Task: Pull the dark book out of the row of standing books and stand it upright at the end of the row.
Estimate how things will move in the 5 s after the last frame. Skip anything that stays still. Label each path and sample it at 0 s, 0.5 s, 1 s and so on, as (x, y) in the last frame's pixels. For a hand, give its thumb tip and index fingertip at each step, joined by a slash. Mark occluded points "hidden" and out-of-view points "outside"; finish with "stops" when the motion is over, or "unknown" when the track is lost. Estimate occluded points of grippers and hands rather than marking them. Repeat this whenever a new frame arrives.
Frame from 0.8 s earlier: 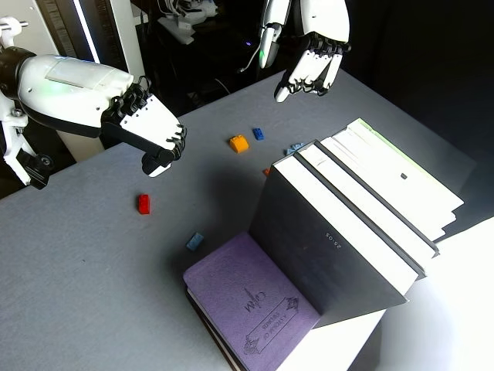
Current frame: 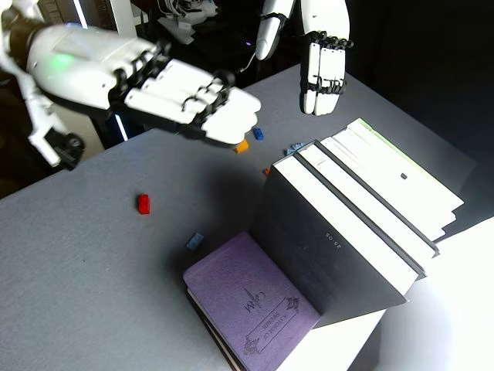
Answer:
dark hardcover book: (334, 227) (334, 227) (334, 227) (334, 227) (334, 227) (333, 226) (328, 218) (314, 198) (292, 174) (271, 160) (259, 165)
left robot hand: (161, 87)/(238, 124) (187, 53)/(259, 116) (214, 32)/(283, 112) (238, 55)/(316, 130) (251, 77)/(327, 148) (241, 85)/(315, 152) (228, 82)/(301, 147) (209, 63)/(277, 127) (190, 57)/(245, 116) (175, 69)/(215, 120) (164, 90)/(192, 138)

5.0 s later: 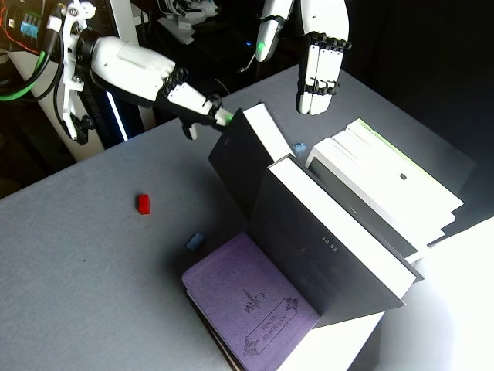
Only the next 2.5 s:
dark hardcover book: (259, 165) (256, 172) (254, 179) (252, 184) stops
left robot hand: (164, 90)/(192, 138) (161, 95)/(187, 140) (158, 100)/(182, 142) (152, 101)/(177, 141) (142, 85)/(178, 134) (135, 94)/(179, 144)

